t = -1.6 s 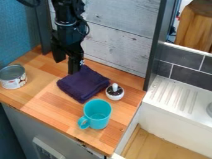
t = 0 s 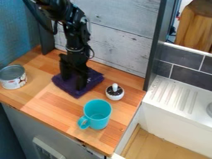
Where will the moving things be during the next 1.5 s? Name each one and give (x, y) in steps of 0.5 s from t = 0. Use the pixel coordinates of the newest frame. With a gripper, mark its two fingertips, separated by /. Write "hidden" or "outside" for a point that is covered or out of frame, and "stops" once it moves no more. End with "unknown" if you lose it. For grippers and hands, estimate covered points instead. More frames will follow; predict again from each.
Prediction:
folded purple cloth: (78, 79) (63, 72) (55, 68) (54, 68)
black robot gripper: (66, 79)/(80, 89) (51, 72)/(66, 80) (49, 64)/(64, 72) (65, 56)/(81, 66)

